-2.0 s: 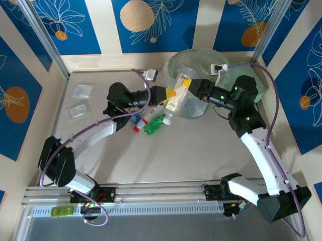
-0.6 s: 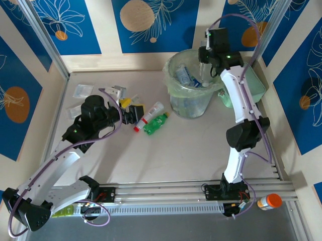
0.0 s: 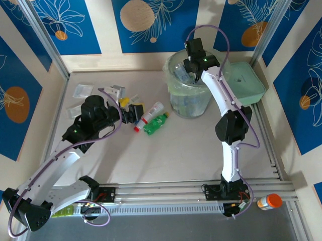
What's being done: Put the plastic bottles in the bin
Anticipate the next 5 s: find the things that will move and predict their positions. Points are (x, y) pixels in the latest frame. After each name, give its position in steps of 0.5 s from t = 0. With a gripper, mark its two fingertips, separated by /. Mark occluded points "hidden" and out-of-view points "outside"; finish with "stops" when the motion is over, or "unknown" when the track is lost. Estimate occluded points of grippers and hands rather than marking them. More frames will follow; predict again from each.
clear bottle with green label: (129, 105) (129, 105) (129, 105) (129, 105) (129, 105) (129, 105) (129, 105) (128, 105) (126, 104) (125, 104) (135, 96)
robot's left gripper: (129, 100)/(143, 105) (128, 99)/(142, 104) (125, 98)/(140, 103) (124, 98)/(140, 103) (127, 102)/(143, 105) (127, 97)/(145, 98) (122, 98)/(139, 99) (127, 97)/(143, 100) (121, 100)/(136, 102) (122, 101)/(130, 101) (121, 86)/(129, 85)
robot's right gripper: (192, 65)/(202, 62) (186, 64)/(200, 60) (204, 58)/(209, 59) (198, 66)/(203, 66) (199, 61)/(208, 62) (191, 101)/(200, 101) (194, 116)/(202, 117) (195, 117)/(202, 118) (193, 115)/(199, 118) (192, 114)/(199, 117) (189, 113)/(196, 115)

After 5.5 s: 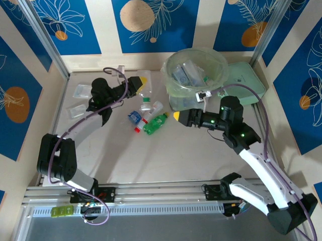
clear bottle with green label: (145, 89) (159, 94) (161, 95) (163, 96) (171, 91) (192, 71) (204, 61) (203, 69) (203, 72) stops
robot's left gripper: (145, 83)/(146, 80) (163, 88)/(163, 86) (164, 87)/(164, 85) (166, 88)/(166, 87) (160, 89)/(163, 88) (123, 91)/(138, 95) (122, 101)/(138, 105) (121, 100)/(138, 105) (121, 100)/(138, 105) (120, 100)/(137, 105) (123, 101)/(140, 106)
robot's right gripper: (174, 114)/(180, 113) (166, 105)/(171, 105) (167, 95)/(169, 96) (164, 92)/(166, 94) (165, 94)/(167, 95) (194, 61)/(201, 63) (204, 54)/(213, 55) (202, 69)/(213, 67) (197, 65)/(212, 61) (207, 60)/(215, 60) (205, 66)/(211, 65)

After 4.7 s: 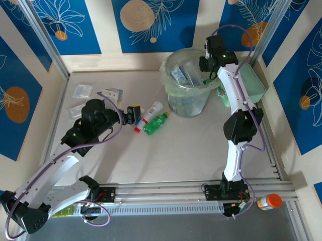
green bottle with yellow cap: (155, 124) (155, 124) (155, 124) (156, 124) (157, 125) (157, 125) (157, 124) (156, 122) (161, 117) (160, 117) (170, 98)
robot's left gripper: (121, 100)/(138, 105) (127, 104)/(143, 109) (143, 116)/(157, 122) (151, 118)/(162, 125) (154, 122)/(162, 127) (154, 122)/(161, 127) (153, 126)/(160, 129) (151, 121)/(158, 124) (155, 117)/(160, 121) (155, 118)/(160, 122) (140, 107)/(152, 117)
robot's right gripper: (205, 66)/(211, 66) (202, 62)/(212, 61) (195, 105)/(207, 103) (200, 112)/(213, 109) (201, 114)/(214, 112) (200, 114)/(212, 112) (200, 113)/(211, 112) (192, 117)/(202, 116) (175, 107)/(184, 109) (164, 103)/(166, 103) (174, 88)/(177, 89)

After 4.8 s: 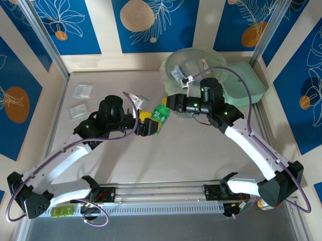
green bottle with yellow cap: (159, 116) (187, 69) (191, 54) (189, 53) (188, 53) (195, 55) (201, 57) (206, 60) (208, 67) stops
robot's left gripper: (151, 115)/(161, 123) (127, 104)/(142, 114) (128, 105)/(143, 115) (128, 105)/(144, 115) (128, 104)/(144, 114) (128, 104)/(144, 114) (127, 104)/(143, 114) (127, 104)/(143, 114) (128, 104)/(144, 114) (129, 105)/(145, 114) (131, 106)/(147, 114)
robot's right gripper: (164, 101)/(166, 101) (198, 55)/(200, 57) (202, 40)/(205, 42) (199, 39)/(201, 42) (197, 44)/(199, 47) (197, 43)/(200, 46) (219, 31)/(222, 34) (213, 45)/(218, 45) (207, 47)/(216, 46) (194, 53)/(206, 51) (190, 51)/(204, 50)

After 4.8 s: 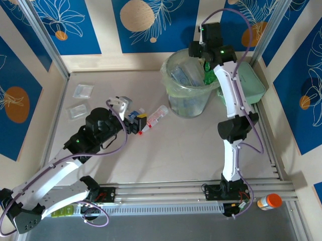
clear bottle with red cap: (153, 119) (153, 119) (153, 119) (154, 124) (154, 124) (154, 120) (154, 116) (156, 111) (170, 93) (187, 72) (203, 52)
robot's left gripper: (129, 105)/(146, 114) (138, 107)/(154, 113) (153, 112)/(167, 117) (157, 115)/(167, 119) (157, 119)/(163, 121) (157, 107)/(163, 109) (157, 99)/(160, 101) (157, 93)/(158, 94) (158, 91)/(158, 93) (128, 87)/(141, 92) (132, 102)/(147, 107)
robot's right gripper: (194, 48)/(207, 47) (190, 87)/(202, 86) (207, 105)/(219, 103) (211, 110)/(224, 107) (210, 110)/(222, 107) (202, 107)/(213, 106) (177, 106)/(187, 104) (156, 118)/(160, 112) (155, 114)/(156, 111) (186, 77)/(191, 77) (199, 55)/(206, 55)

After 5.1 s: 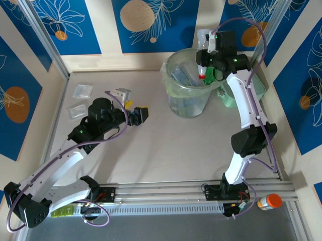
clear bottle with red cap: (203, 53) (202, 71) (199, 72) (201, 72) (202, 72) stops
clear bottle with blue label: (132, 119) (132, 119) (132, 119) (132, 119) (132, 119) (132, 119) (132, 119) (132, 119) (138, 105) (148, 94) (154, 94)
robot's left gripper: (132, 102)/(147, 107) (132, 102)/(147, 107) (129, 101)/(145, 105) (128, 102)/(144, 106) (120, 104)/(137, 102) (121, 111)/(137, 107) (123, 117)/(139, 120) (126, 123)/(135, 125) (133, 113)/(142, 113) (149, 95)/(153, 96) (159, 99)/(159, 101)
robot's right gripper: (200, 57)/(206, 57) (198, 74)/(207, 74) (195, 68)/(207, 67) (203, 65)/(208, 65) (198, 65)/(209, 65) (193, 93)/(206, 92) (190, 105)/(204, 102) (190, 106)/(202, 104) (194, 99)/(206, 99) (181, 90)/(189, 90) (157, 88)/(164, 84)

